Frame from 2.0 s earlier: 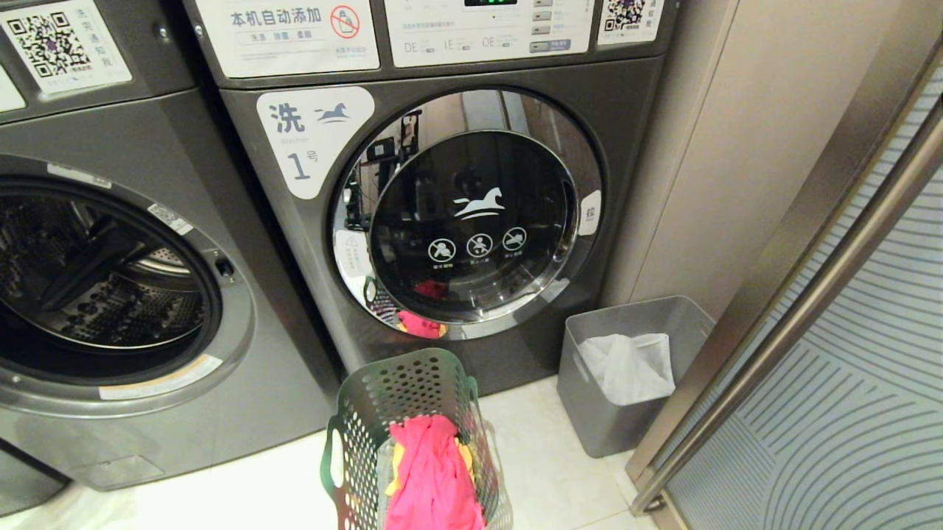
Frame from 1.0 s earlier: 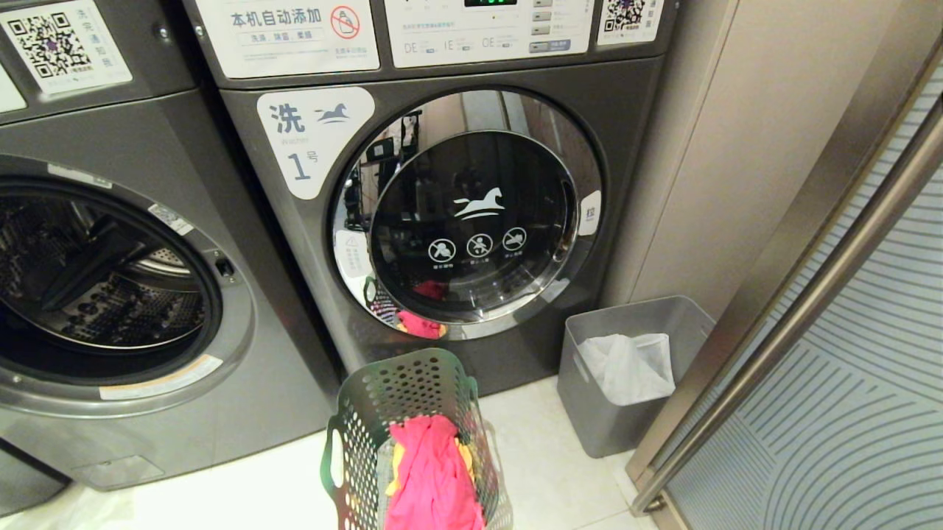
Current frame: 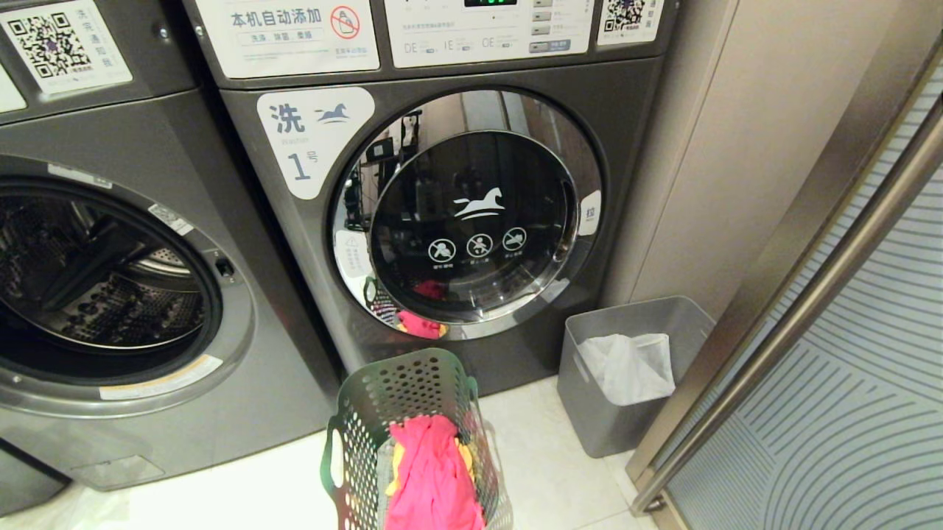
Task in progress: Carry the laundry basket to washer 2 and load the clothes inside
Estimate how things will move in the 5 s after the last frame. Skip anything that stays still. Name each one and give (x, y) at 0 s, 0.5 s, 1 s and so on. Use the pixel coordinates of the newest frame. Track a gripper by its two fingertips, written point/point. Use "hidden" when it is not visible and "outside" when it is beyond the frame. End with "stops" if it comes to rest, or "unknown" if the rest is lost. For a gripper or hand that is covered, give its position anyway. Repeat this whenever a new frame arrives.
green perforated laundry basket: (417, 446) (417, 446) (417, 446) (419, 446) (474, 441) (483, 440) (526, 440) (577, 440) (628, 440) (673, 439) (695, 439)
pink garment: (432, 476) (432, 476) (432, 476) (434, 476) (483, 473) (491, 473) (524, 473) (566, 473) (610, 473) (654, 472) (676, 471)
yellow garment: (427, 465) (427, 465) (427, 465) (430, 465) (477, 456) (485, 455) (516, 455) (555, 454) (596, 453) (637, 451) (657, 451)
gray-green garment: (405, 483) (405, 483) (405, 483) (408, 483) (455, 475) (463, 474) (495, 474) (537, 472) (583, 471) hidden hidden

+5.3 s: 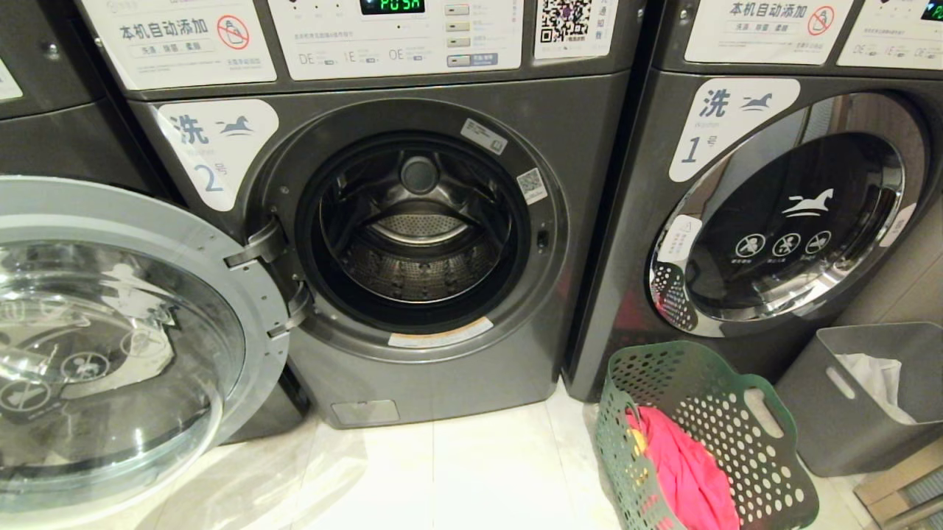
green perforated laundry basket: (701, 439) (703, 437) (707, 431) (714, 420) (724, 409) (737, 397) stops
pink garment: (681, 471) (682, 469) (684, 462) (689, 445) (697, 428) (705, 411) (709, 403) stops
yellow garment: (662, 451) (662, 447) (663, 438) (669, 421) (677, 401) (685, 385) stops

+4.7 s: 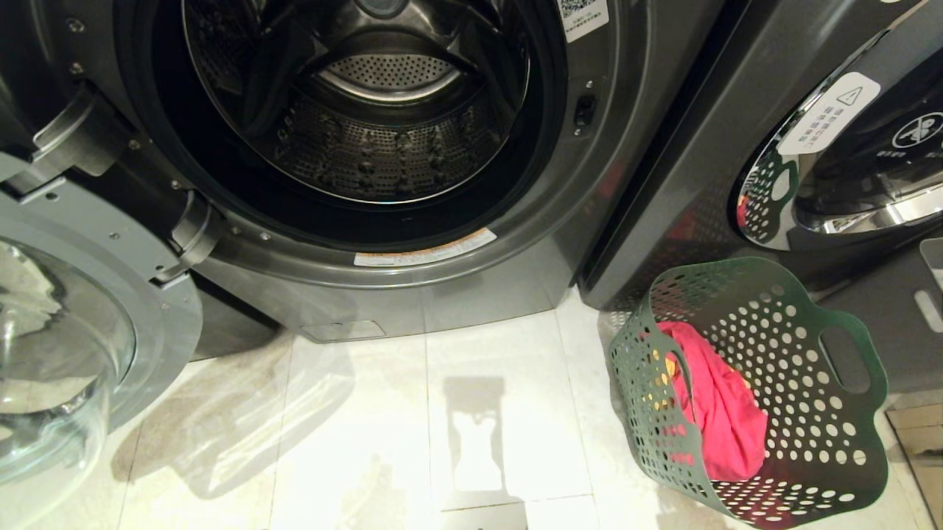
robot's right gripper: outside outside outside outside outside outside outside outside (913, 458)/(917, 459) (779, 456)/(830, 473) (722, 407)/(771, 427)

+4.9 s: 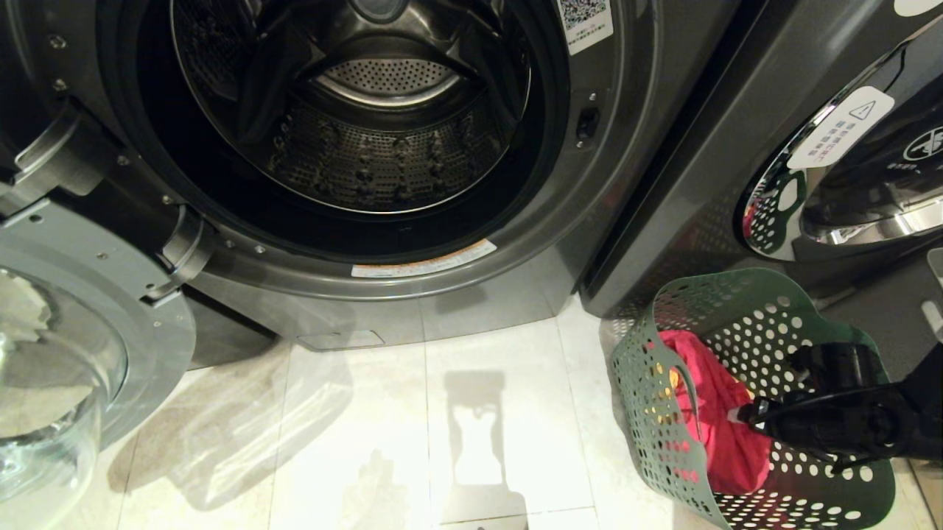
yellow garment: (693, 392) (693, 392) (693, 392) (693, 392) (693, 392) (691, 392) (690, 392) (696, 395) (701, 395) (704, 390) (707, 375)
robot's right gripper: (732, 415)/(782, 437) (689, 389)/(732, 405) (661, 384)/(702, 397) (649, 383)/(691, 389) (646, 386)/(688, 391) (639, 384)/(677, 392) (633, 391)/(674, 393) (650, 399)/(695, 396) (663, 398)/(688, 396) (676, 399)/(692, 398) (698, 386)/(714, 386)

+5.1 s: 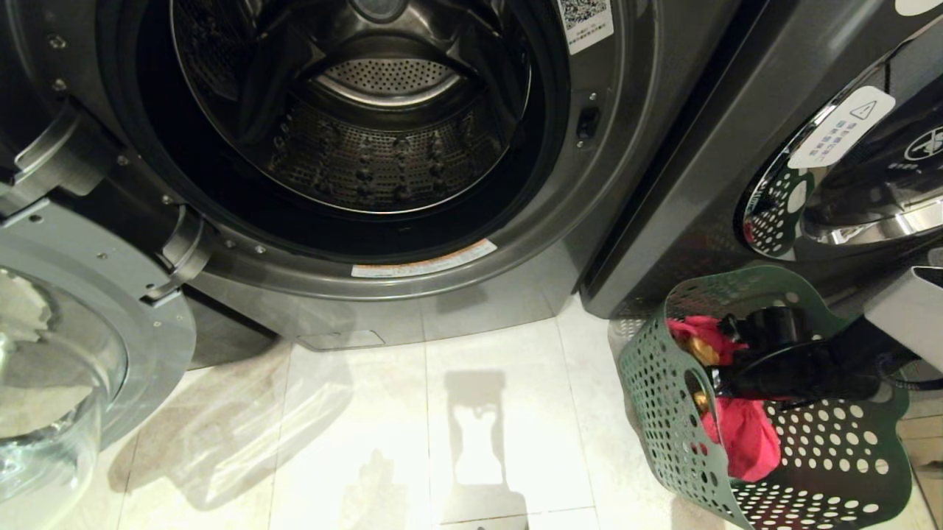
green perforated laundry basket: (760, 400) (760, 400) (760, 400) (759, 400) (758, 400) (757, 400) (757, 400) (757, 400) (757, 400) (757, 400) (783, 422)
pink garment: (729, 399) (776, 392) (846, 367) (877, 365) (875, 384) (870, 401) (872, 400) (857, 408) (862, 344) (863, 283) (866, 261)
yellow garment: (707, 371) (753, 361) (826, 346) (854, 336) (844, 333) (826, 323) (818, 312) (813, 301) (809, 299) (798, 303) (807, 305)
gray-green garment: (697, 408) (716, 395) (751, 383) (750, 386) (717, 400) (709, 412) (712, 417) (712, 417) (712, 417) (712, 417) (744, 437)
robot's right gripper: (708, 382)/(725, 383) (751, 375)/(771, 376) (823, 354)/(846, 353) outside outside outside outside outside outside outside outside

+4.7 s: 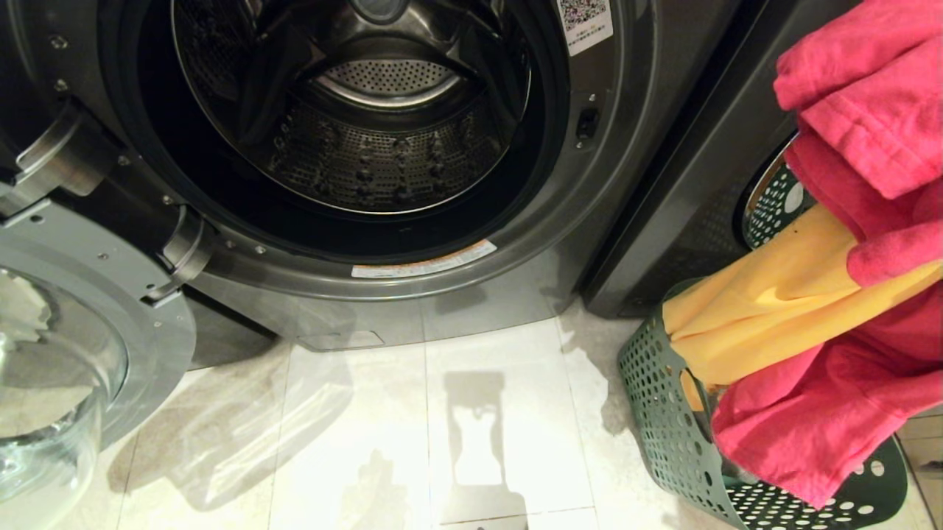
green perforated laundry basket: (757, 400) (796, 433) (836, 468) (875, 505) stops
pink garment: (862, 265) (868, 259) (859, 250) (830, 237) (840, 257) (816, 257) (780, 249) (760, 239) (746, 227) (732, 216) (722, 222)
yellow garment: (794, 305) (814, 306) (793, 294) (720, 268) (754, 307) (739, 300) (706, 276) (693, 266) (686, 262) (680, 257) (674, 264)
gray-green garment: (712, 417) (760, 447) (788, 465) hidden hidden hidden hidden hidden hidden hidden hidden
robot's right gripper: outside outside outside outside outside (933, 190)/outside (834, 184)/(855, 181) (760, 128)/(776, 126) (765, 63)/(782, 63) (794, 36)/(812, 36) (790, 53)/(807, 52)

